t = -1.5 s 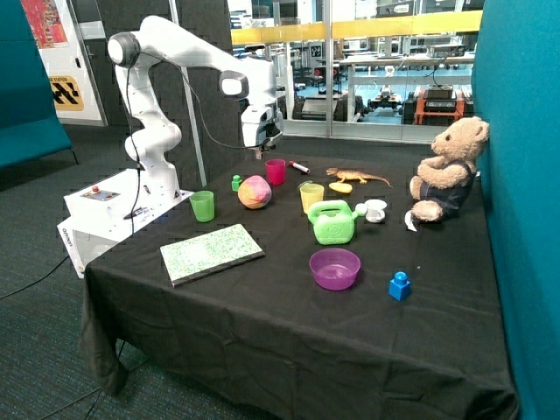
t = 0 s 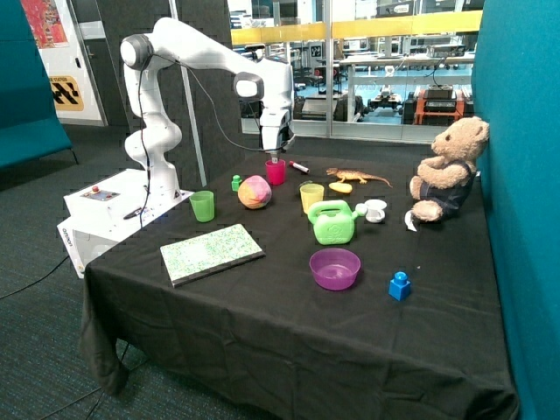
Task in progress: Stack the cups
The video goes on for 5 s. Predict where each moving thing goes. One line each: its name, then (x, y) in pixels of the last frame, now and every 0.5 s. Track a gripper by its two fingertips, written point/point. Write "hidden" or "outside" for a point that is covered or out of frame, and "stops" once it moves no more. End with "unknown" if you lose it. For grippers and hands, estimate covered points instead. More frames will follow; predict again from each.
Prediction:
gripper: (277, 161)/(284, 154) (291, 161)/(292, 160) (299, 163)/(299, 163) (303, 168)/(304, 167) (306, 174)/(309, 169) (307, 181)/(310, 175) (309, 186)/(313, 179) (314, 189)/(317, 183) (316, 194)/(318, 188) stops

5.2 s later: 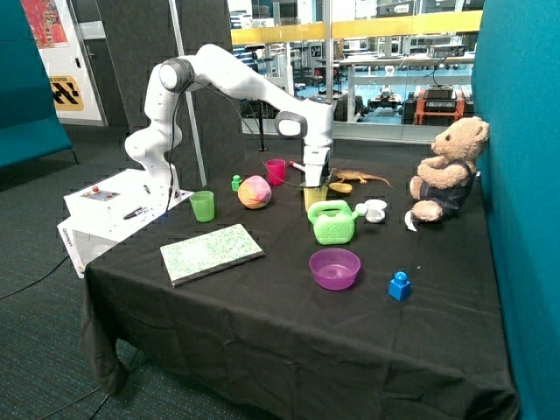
yellow cup: (315, 198) (311, 189) (306, 180) (292, 166) (273, 155) (253, 151) (234, 153) (217, 157) (205, 166) (199, 172) (194, 176)
gripper: (318, 191)/(319, 191) (317, 189)/(317, 188) (311, 175)/(311, 175) (298, 158)/(298, 158) (277, 145)/(277, 144) (257, 142)/(257, 142) (239, 144)/(239, 144) (222, 149)/(223, 148) (211, 157)/(212, 157) (205, 164)/(205, 164) (200, 168)/(201, 167)

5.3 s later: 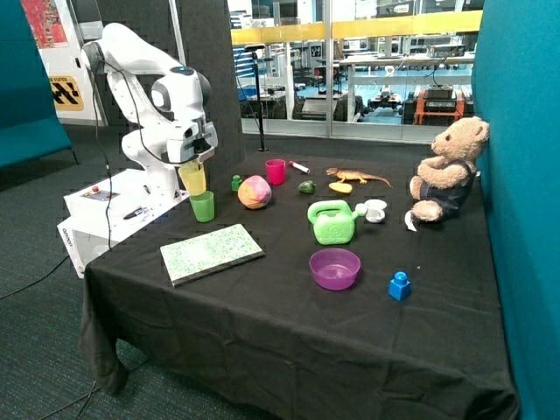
yellow cup: (193, 178) (196, 182) (198, 186) (199, 189) (200, 192) (200, 193) (202, 201) stops
gripper: (199, 170)/(199, 170) (201, 174)/(201, 173) (203, 177)/(203, 177) (204, 181)/(204, 181) (205, 183)/(205, 183) (205, 184)/(205, 184) (206, 184)/(206, 184) (207, 185)/(208, 183) (209, 184)/(215, 178) (225, 175)/(228, 170) (242, 168)/(243, 161)

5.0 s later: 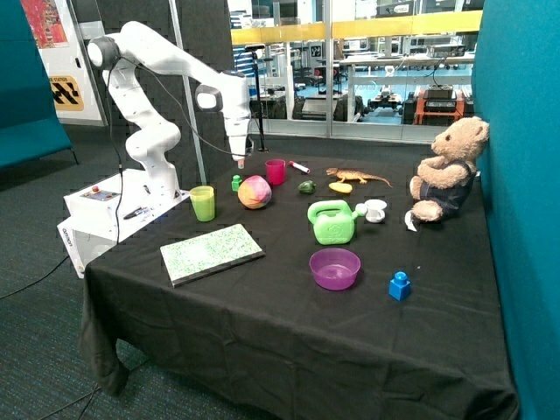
gripper: (242, 168)/(243, 161) (256, 162)/(254, 157) (265, 160)/(262, 155) (273, 159)/(269, 154) (277, 160)/(273, 155) (279, 161)/(276, 157) (281, 164)/(277, 159) (281, 167)/(278, 163) (281, 170)/(278, 166) (282, 171)/(279, 167) (281, 171)/(280, 170)

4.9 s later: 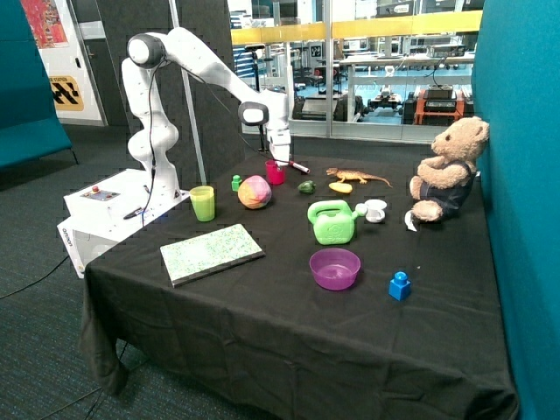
pink cup: (276, 171) (276, 171) (277, 171) (277, 167) (274, 161) (270, 156) (262, 155) (251, 156) (237, 158) (225, 161) (217, 165)
gripper: (281, 171)/(280, 169) (281, 170)/(281, 170) (281, 170)/(281, 169) (280, 165)/(280, 165) (278, 158)/(277, 158) (272, 152)/(272, 152) (263, 150)/(263, 150) (248, 152)/(248, 152) (235, 154)/(235, 154) (221, 158)/(221, 157) (212, 162)/(213, 162)

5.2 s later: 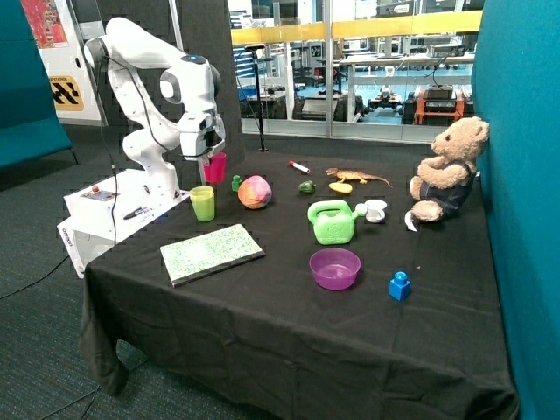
pink cup: (214, 167) (209, 171) (204, 174) (202, 177) (201, 180) (200, 184) (204, 187) (206, 190) (204, 193) stops
gripper: (209, 164)/(210, 164) (202, 167)/(203, 167) (197, 171)/(197, 170) (191, 175)/(192, 175) (191, 179)/(192, 178) (194, 182)/(194, 182) (198, 186)/(199, 186) (202, 188)/(202, 188) (201, 191)/(202, 189) (197, 194)/(203, 188) (197, 194)/(205, 186)

